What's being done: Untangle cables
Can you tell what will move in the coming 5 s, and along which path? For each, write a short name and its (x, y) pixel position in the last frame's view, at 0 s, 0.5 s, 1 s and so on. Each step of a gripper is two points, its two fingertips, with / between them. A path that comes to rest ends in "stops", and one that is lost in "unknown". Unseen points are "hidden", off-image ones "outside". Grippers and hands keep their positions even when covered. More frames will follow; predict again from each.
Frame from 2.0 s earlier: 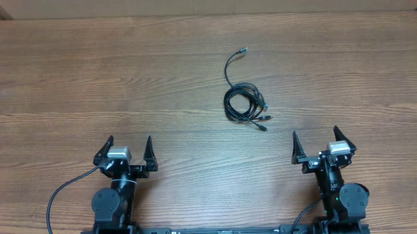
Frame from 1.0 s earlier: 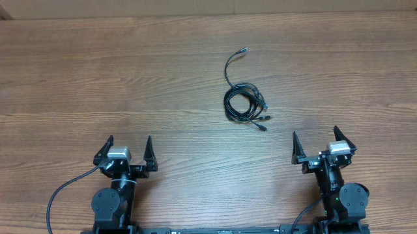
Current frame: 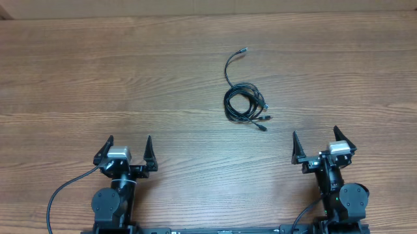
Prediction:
long black cable: (244, 95) (244, 95) (244, 95) (244, 95) (244, 95) (244, 95) (244, 95) (244, 95) (244, 95) (244, 95) (239, 86)
black USB cable: (246, 105) (246, 105) (246, 105) (246, 105) (246, 105) (246, 105) (246, 105) (246, 105) (246, 105) (246, 104) (242, 95)
short coiled black cable: (245, 104) (245, 104) (245, 104) (245, 104) (245, 104) (245, 104) (245, 104) (245, 104) (245, 104) (246, 104) (241, 94)
robot's left gripper: (114, 137)/(149, 137) (114, 137)/(149, 137) (114, 137)/(149, 137) (106, 137)/(141, 133) (127, 87)/(164, 86) (147, 75)/(182, 77) (151, 73)/(186, 75) (162, 105)/(191, 98) (212, 92)/(239, 90) (227, 96)/(246, 93) (224, 96)/(224, 96)
robot's right gripper: (296, 133)/(333, 127) (296, 133)/(333, 127) (296, 133)/(333, 127) (296, 133)/(333, 127) (303, 127)/(343, 120) (316, 54)/(360, 52) (256, 39)/(286, 36) (287, 50)/(317, 65) (284, 51)/(314, 65) (285, 55)/(313, 65) (288, 55)/(310, 62)

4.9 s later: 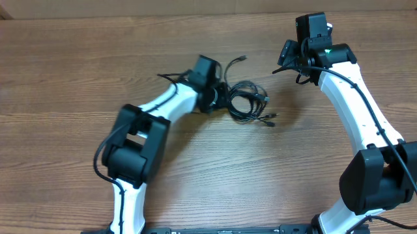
long black cable: (245, 95) (214, 50) (218, 51) (204, 35) (192, 23) (184, 25) (189, 31) (205, 34) (224, 32) (236, 44) (238, 76)
black USB cable: (249, 103) (214, 61) (219, 57) (206, 41) (193, 29) (184, 29) (189, 35) (190, 39) (178, 42) (186, 62) (166, 107)
short coiled black cable: (248, 103) (214, 60) (218, 55) (205, 39) (192, 26) (182, 25) (186, 31) (176, 36) (139, 40) (135, 62) (125, 98)
robot's left gripper: (229, 101)/(229, 101) (217, 38)/(217, 38) (212, 33)/(212, 33) (205, 4)/(205, 4) outside outside outside (184, 24)/(184, 24) (84, 46)/(84, 45) (77, 58)/(77, 58) (36, 49)/(63, 25)
robot's right gripper: (287, 55)/(311, 64) (237, 35)/(258, 41) (215, 11)/(225, 28) (212, 17)/(226, 35) (203, 17)/(214, 38) (196, 23)/(212, 30) (196, 26)/(213, 18) (223, 16)/(223, 16) (405, 4)/(405, 4) outside outside

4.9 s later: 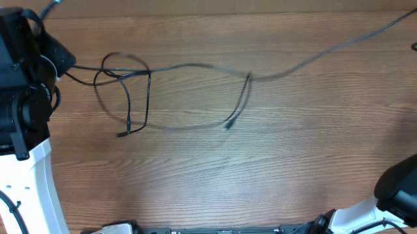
long black cable: (238, 70) (238, 98) (236, 96) (236, 96) (236, 96) (236, 96) (236, 96) (236, 96) (236, 98) (237, 94) (237, 94)
black USB cable: (163, 104) (177, 121) stops
short coiled black cable: (121, 90) (141, 130) stops
robot's left gripper: (38, 54)/(50, 43) (139, 38)/(172, 24) (141, 82)/(172, 77) (189, 61)/(209, 78) (215, 61)/(227, 84) (219, 80)/(230, 103) (229, 66)/(233, 95) (227, 89)/(229, 115) (232, 106)/(232, 119) (239, 59)/(239, 59) (191, 13)/(229, 10)
robot's right gripper: outside outside/(381, 9) (266, 40)/(294, 53) (254, 41)/(283, 44) (255, 46)/(285, 48) (297, 33)/(319, 52) (295, 37)/(321, 51) (317, 35)/(344, 51) (317, 35)/(344, 50) (317, 35)/(342, 49) (285, 38)/(308, 56)

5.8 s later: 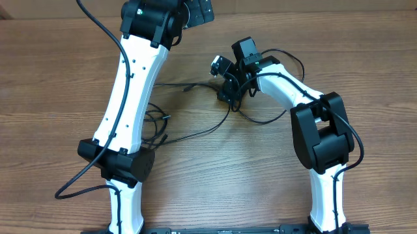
long black cable: (237, 94) (237, 94) (237, 94) (237, 92) (279, 47) (384, 45) (396, 52) (391, 55) stops
robot's left gripper: (167, 16)/(203, 5) (166, 19)/(203, 8) (165, 23)/(202, 13) (164, 24)/(201, 14) (153, 22)/(189, 12) (154, 24)/(190, 14) (154, 26)/(190, 16) (151, 26)/(188, 17) (108, 17)/(142, 1) (98, 22)/(133, 5) (90, 31)/(125, 15)
robot's right gripper: (220, 98)/(232, 78) (223, 102)/(231, 89) (220, 102)/(226, 94) (223, 101)/(223, 101) outside outside outside (377, 17)/(389, 45) (233, 58)/(250, 73) (196, 106)/(216, 125) (182, 120)/(206, 138)

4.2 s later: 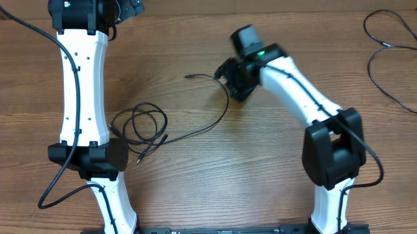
black USB cable: (176, 118) (176, 118) (176, 118) (239, 70) (309, 29) (359, 36) (344, 44) (354, 46) (374, 47) (394, 49) (400, 94)
short coiled black cable: (141, 130) (141, 130) (141, 130) (218, 79) (303, 36) (353, 42) (343, 53) (334, 53) (327, 50) (321, 47) (319, 47)
robot's left gripper: (98, 19)/(132, 2) (99, 27)/(133, 11) (81, 35)/(115, 18) (88, 37)/(122, 20) (133, 29)/(164, 25) (177, 27)/(205, 37) (165, 25)/(196, 36) (134, 26)/(169, 30) (127, 28)/(163, 30) stops
robot's right gripper: (216, 82)/(230, 96) (189, 114)/(212, 133) (192, 122)/(206, 134) (231, 85)/(231, 85) outside outside outside outside outside outside outside

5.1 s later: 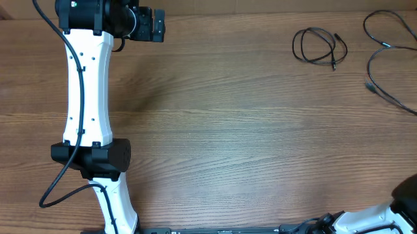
black USB cable: (401, 105) (401, 130) (400, 140) stops
robot's left gripper: (128, 28)/(164, 29) (129, 31)/(163, 33) (128, 31)/(164, 33) (128, 34)/(164, 35) (128, 35)/(164, 36) (128, 37)/(164, 38) stops
robot's right gripper: outside outside (402, 23)/(416, 51) (316, 42)/(322, 70) (323, 50)/(320, 78) (336, 67)/(336, 67) (332, 33)/(332, 33) (303, 11)/(326, 24) (289, 57)/(308, 42) (287, 67)/(303, 52) (296, 66)/(296, 65)

